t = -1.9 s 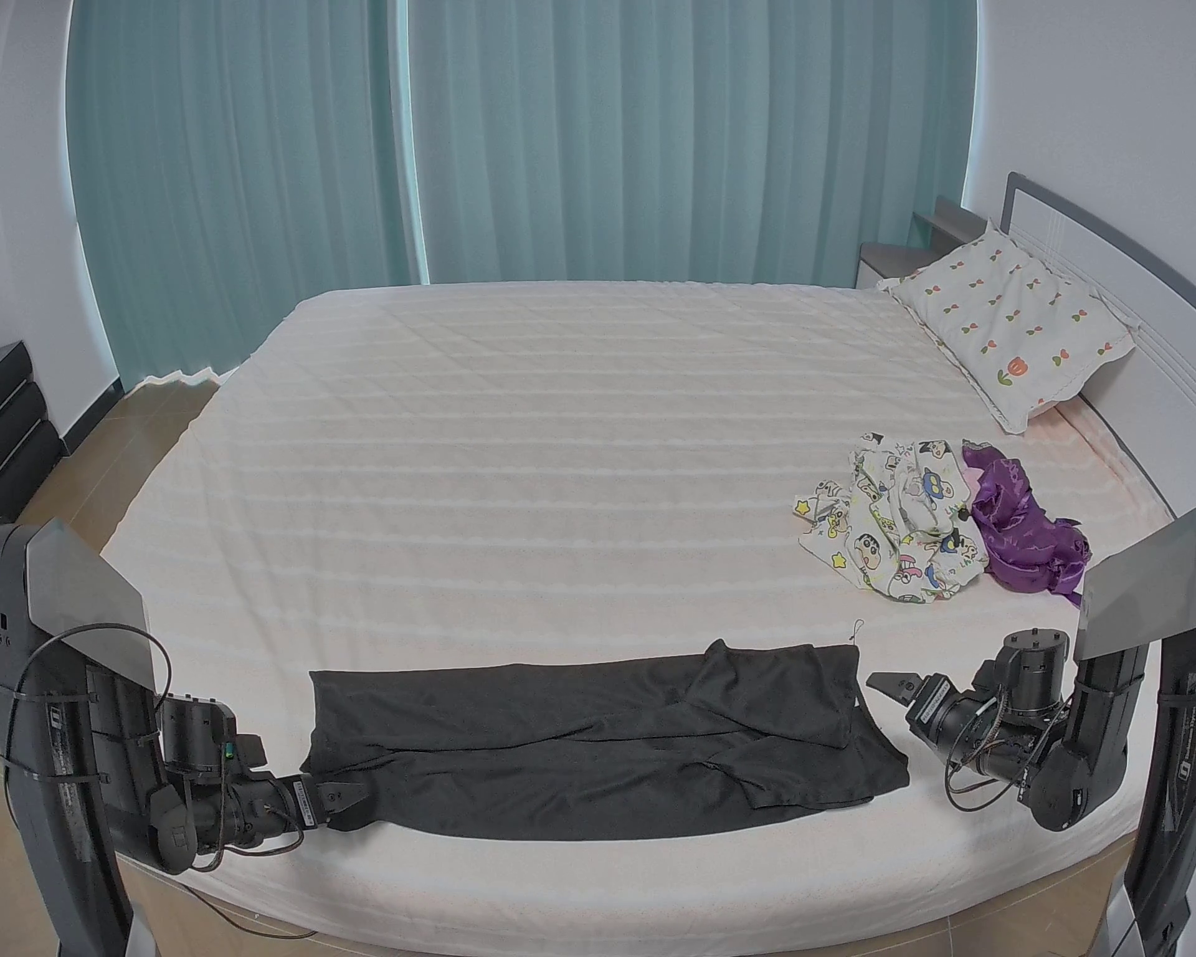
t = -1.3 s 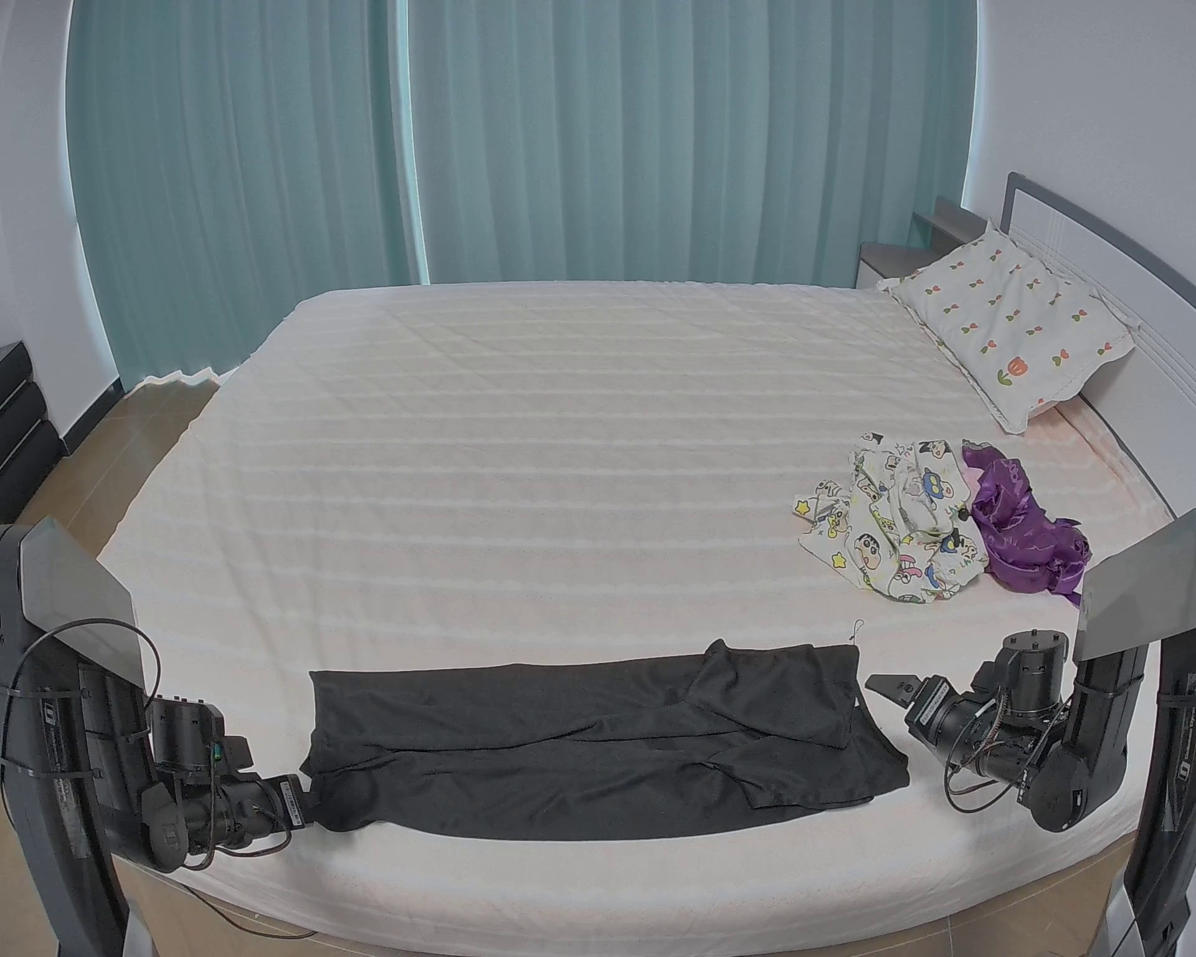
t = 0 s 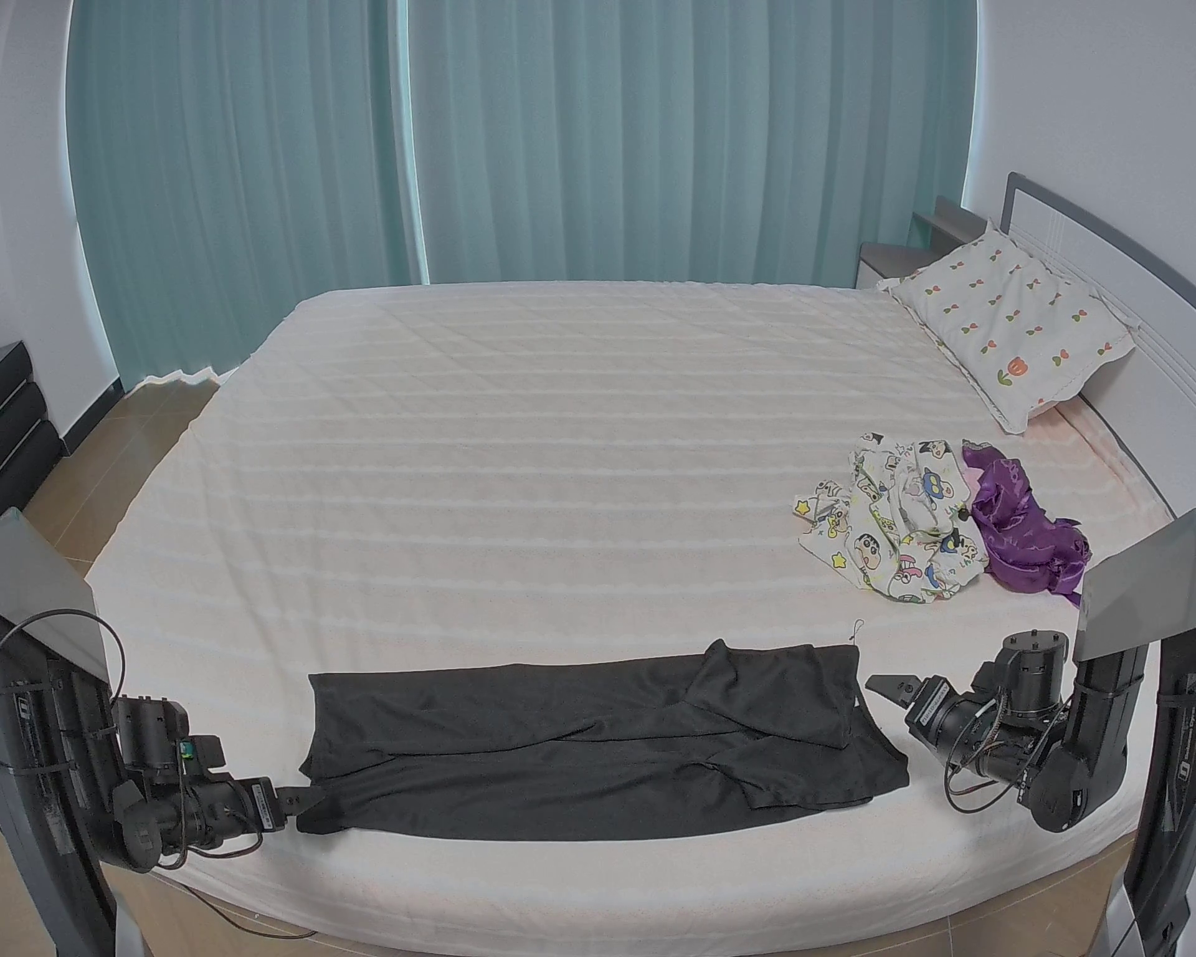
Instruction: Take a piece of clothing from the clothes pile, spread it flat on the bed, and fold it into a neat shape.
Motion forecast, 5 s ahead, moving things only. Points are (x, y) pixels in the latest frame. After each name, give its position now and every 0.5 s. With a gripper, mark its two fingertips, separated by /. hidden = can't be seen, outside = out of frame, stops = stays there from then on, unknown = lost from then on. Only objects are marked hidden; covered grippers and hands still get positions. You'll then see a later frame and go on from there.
black trousers: (611, 748) (611, 748) (611, 748) (611, 749) (611, 750) (591, 750) (536, 750) (497, 744) (527, 748) (536, 748) (499, 751)
robot's left gripper: (253, 800)/(318, 794) (297, 744)/(358, 727) (304, 739)/(369, 734) (325, 736)/(390, 733) (355, 745)/(362, 745) (310, 723)/(317, 722) (251, 695)/(257, 692) (227, 660)/(233, 656) (312, 667)/(319, 662) (377, 683)/(385, 680) (415, 691)/(424, 687)
robot's right gripper: (872, 680)/(913, 727) (871, 681)/(912, 727) (869, 686)/(912, 730) (869, 689)/(911, 732) (869, 689)/(912, 733) (872, 687)/(913, 730) (872, 690)/(914, 734) (880, 685)/(921, 730) (892, 679)/(929, 725) stops

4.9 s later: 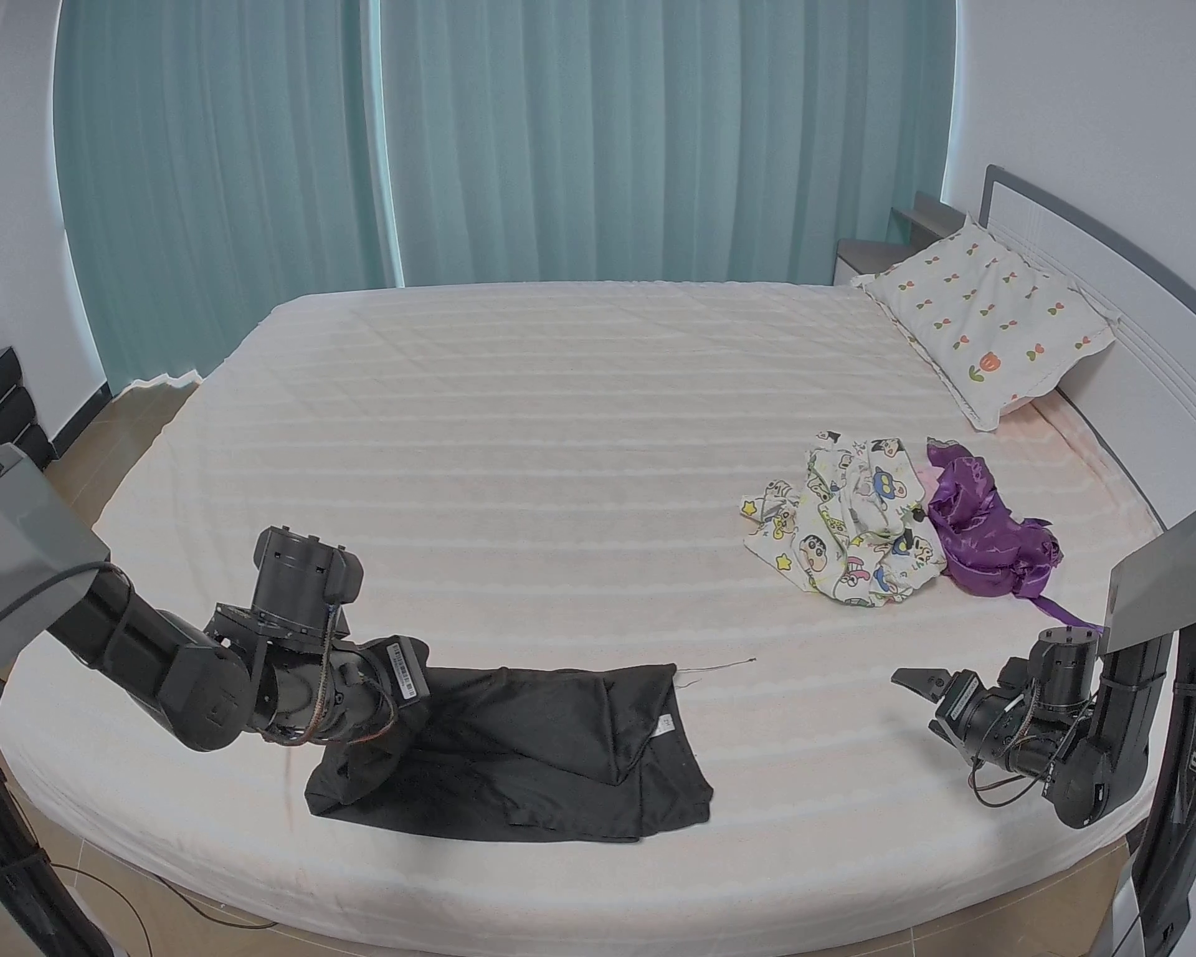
black trousers: (510, 751) (452, 748) (446, 748) (440, 748) (438, 745) (453, 733) (480, 724) (553, 728) (627, 731) (656, 735) (656, 736)
robot's left gripper: (407, 690)/(415, 687) (450, 693)/(458, 690) (470, 695)/(489, 688) (462, 696)/(551, 659) (419, 775)/(501, 726) (418, 797)/(487, 735) (384, 767)/(436, 694) (373, 763)/(419, 690) (376, 766)/(421, 698) (377, 775)/(422, 709) (378, 776)/(423, 711)
robot's right gripper: (900, 673)/(934, 721) (898, 675)/(933, 722) (895, 677)/(930, 724) (886, 686)/(922, 733) (877, 697)/(914, 743) (864, 708)/(902, 752) (857, 702)/(896, 745) (846, 700)/(887, 741) (810, 710)/(854, 747) (739, 726)/(791, 757) (730, 739)/(784, 768)

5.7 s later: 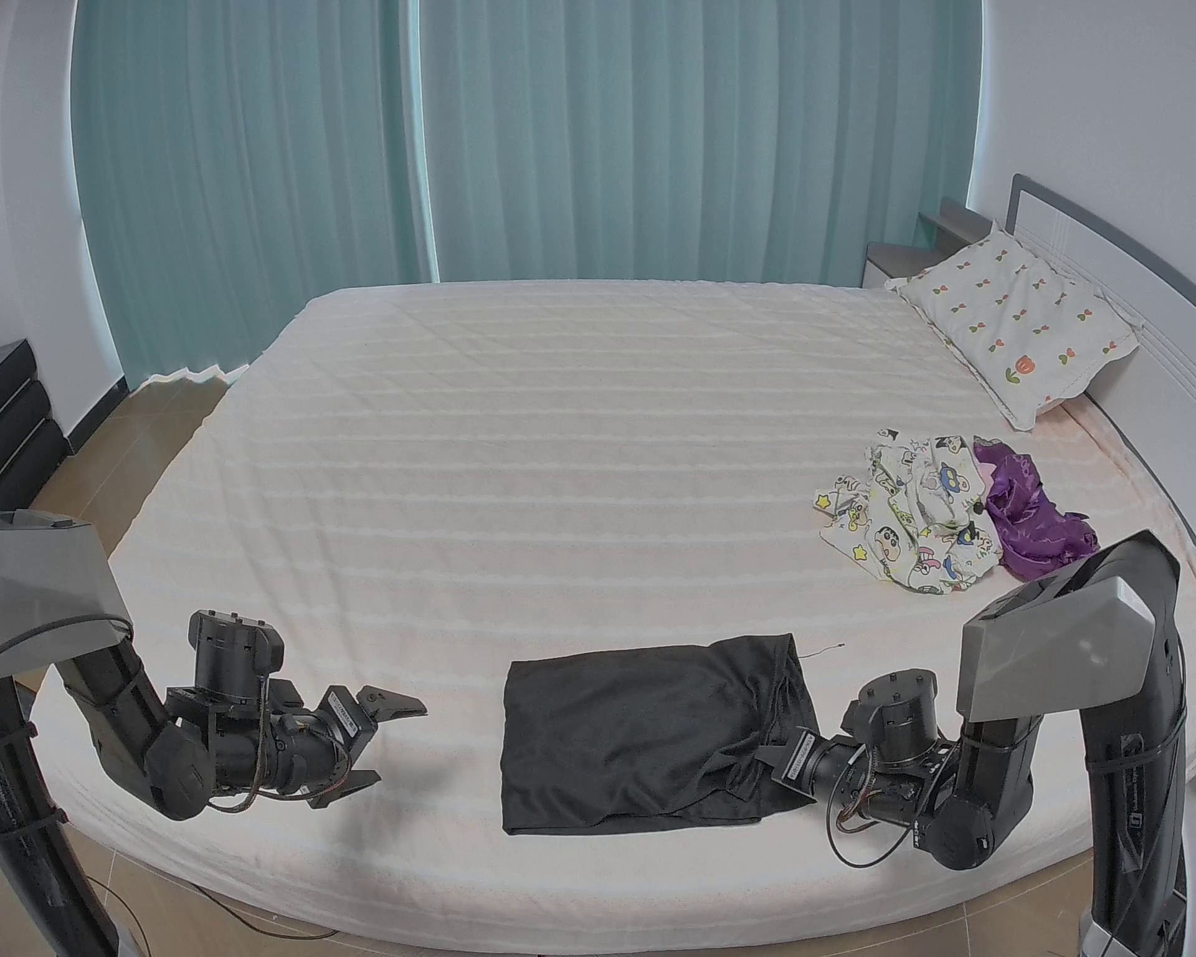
robot's right gripper: (761, 749)/(769, 753) (792, 746)/(795, 748) (826, 741)/(829, 742) (831, 724)/(834, 725) (803, 756)/(846, 769) (797, 651)/(844, 683) (751, 632)/(797, 663) (789, 633)/(791, 635) (801, 620)/(804, 622) (788, 597)/(835, 634) (805, 673)/(853, 707)

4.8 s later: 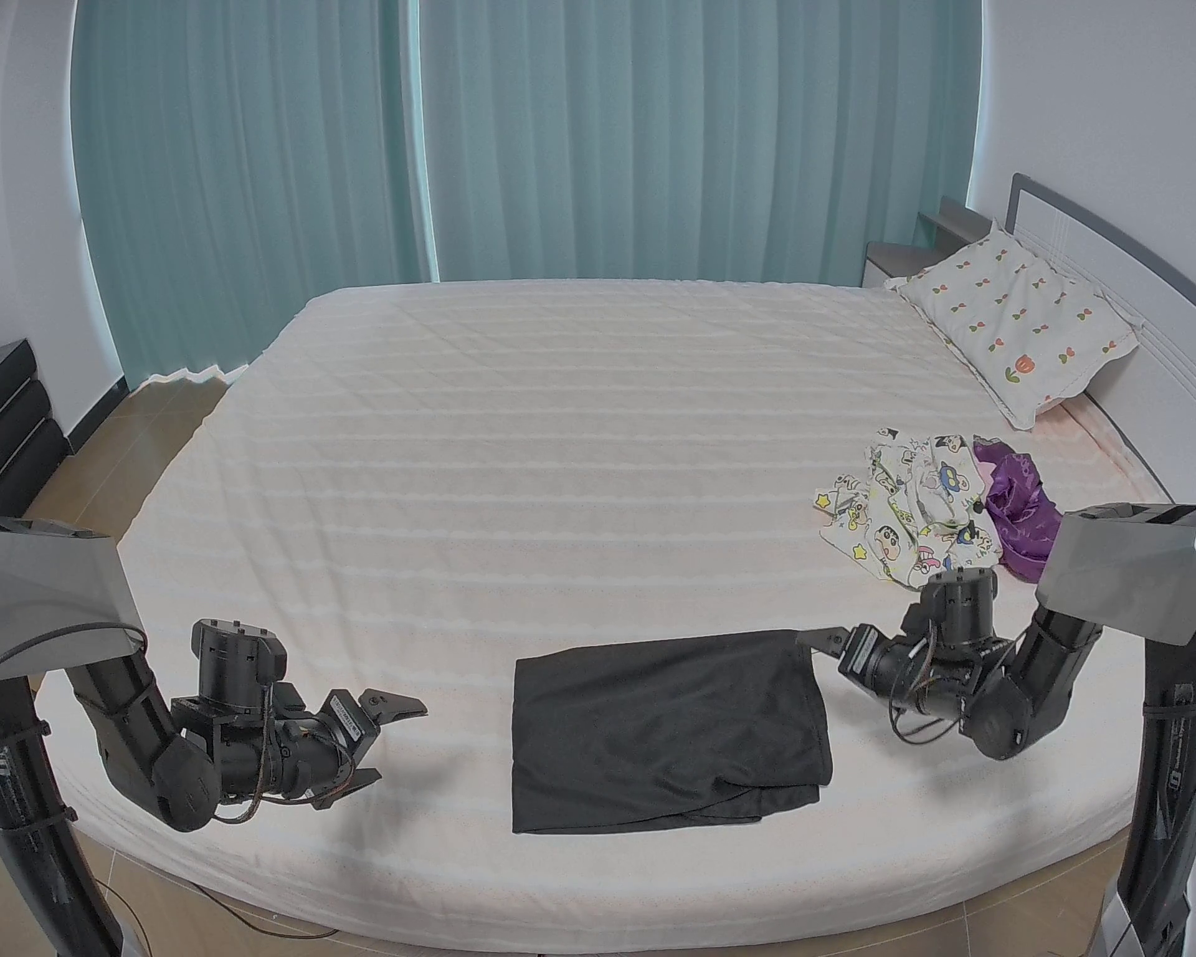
black trousers: (669, 733) (667, 705) (665, 699) (669, 699) (673, 703) (671, 701) (671, 701) (671, 701) (671, 701) (671, 701) (657, 728)
robot's left gripper: (378, 773)/(423, 709) (378, 775)/(423, 711) (378, 774)/(423, 711) (378, 774)/(423, 711) (378, 774)/(423, 711) (378, 774)/(423, 711) (377, 772)/(422, 709) (393, 761)/(441, 700) (396, 763)/(445, 702) stops
robot's right gripper: (803, 634)/(853, 672) (796, 702)/(842, 728) (783, 715)/(819, 731) (822, 743)/(825, 744) (838, 743)/(841, 745) (819, 728)/(864, 751) (820, 683)/(860, 720) stops

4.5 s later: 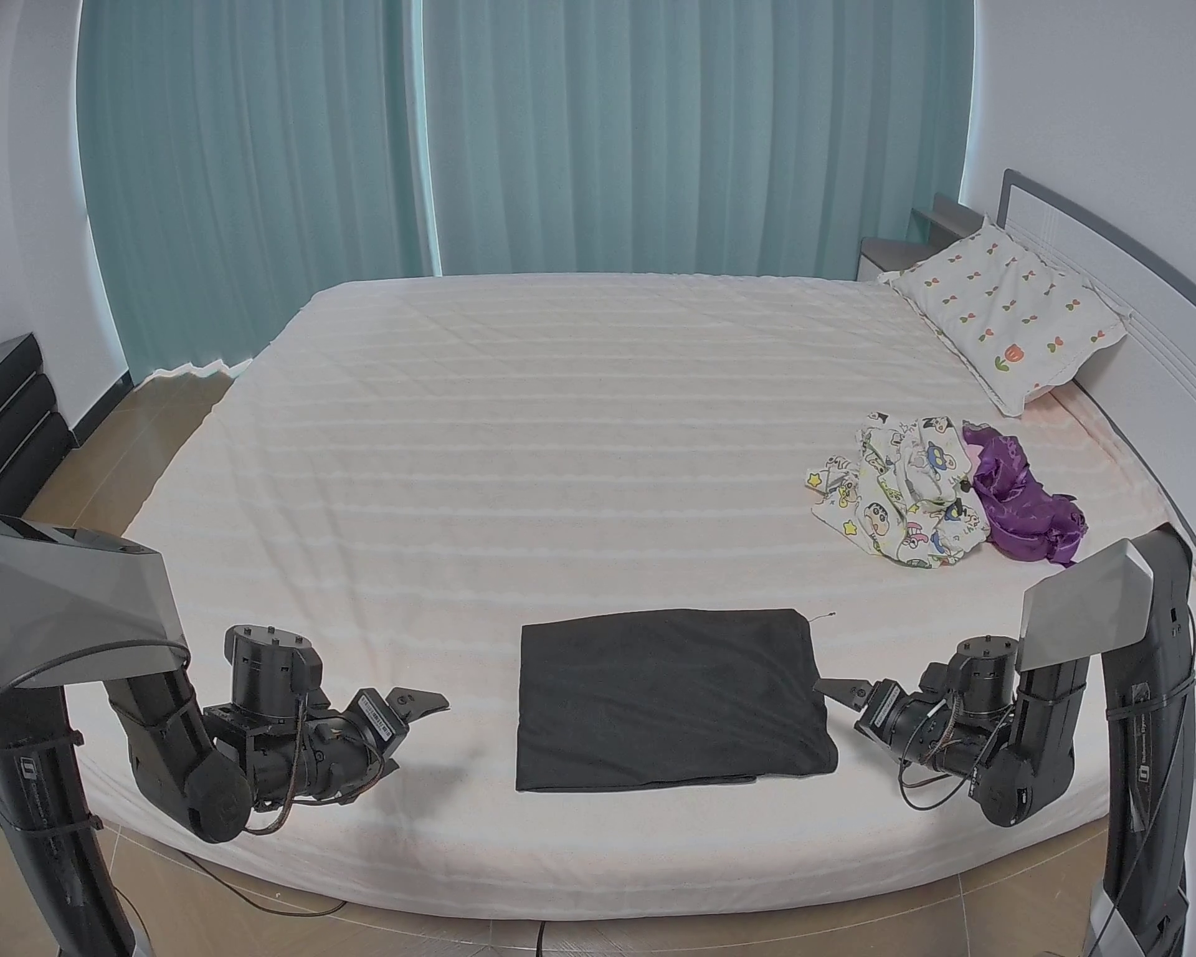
black trousers: (671, 701) (657, 728) (643, 754) (632, 781) (632, 789) (631, 789) (628, 788) (624, 787) (607, 787) (580, 785) (562, 782)
robot's left gripper: (397, 763)/(446, 704) (397, 767)/(447, 708) (397, 766)/(447, 707) (402, 772)/(455, 716) (420, 766)/(494, 748) (469, 766)/(544, 754) (496, 774)/(561, 766) (494, 763)/(501, 762) (466, 753)/(473, 752) (427, 745)/(434, 742) (408, 733)/(414, 730)

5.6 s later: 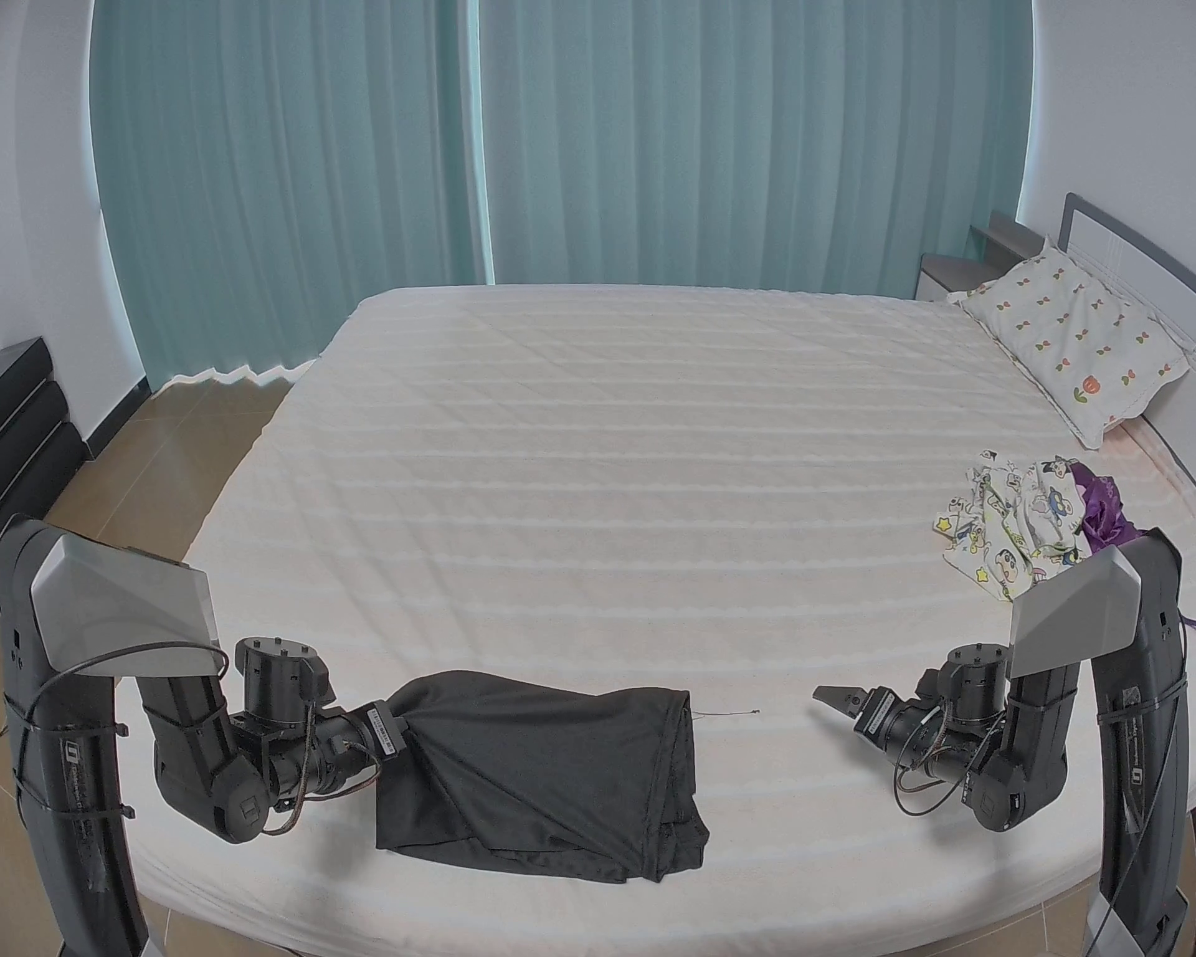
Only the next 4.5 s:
robot's left gripper: (393, 725)/(399, 722) (395, 735)/(409, 728) (375, 743)/(425, 696) (359, 730)/(399, 676) stops
robot's right gripper: (819, 690)/(861, 726) (818, 690)/(861, 727) (786, 673)/(830, 708) (652, 654)/(707, 686) (674, 670)/(677, 671) (690, 669)/(695, 672) (648, 674)/(709, 701) (675, 697)/(678, 698) (688, 676)/(691, 677) (694, 662)/(698, 665)

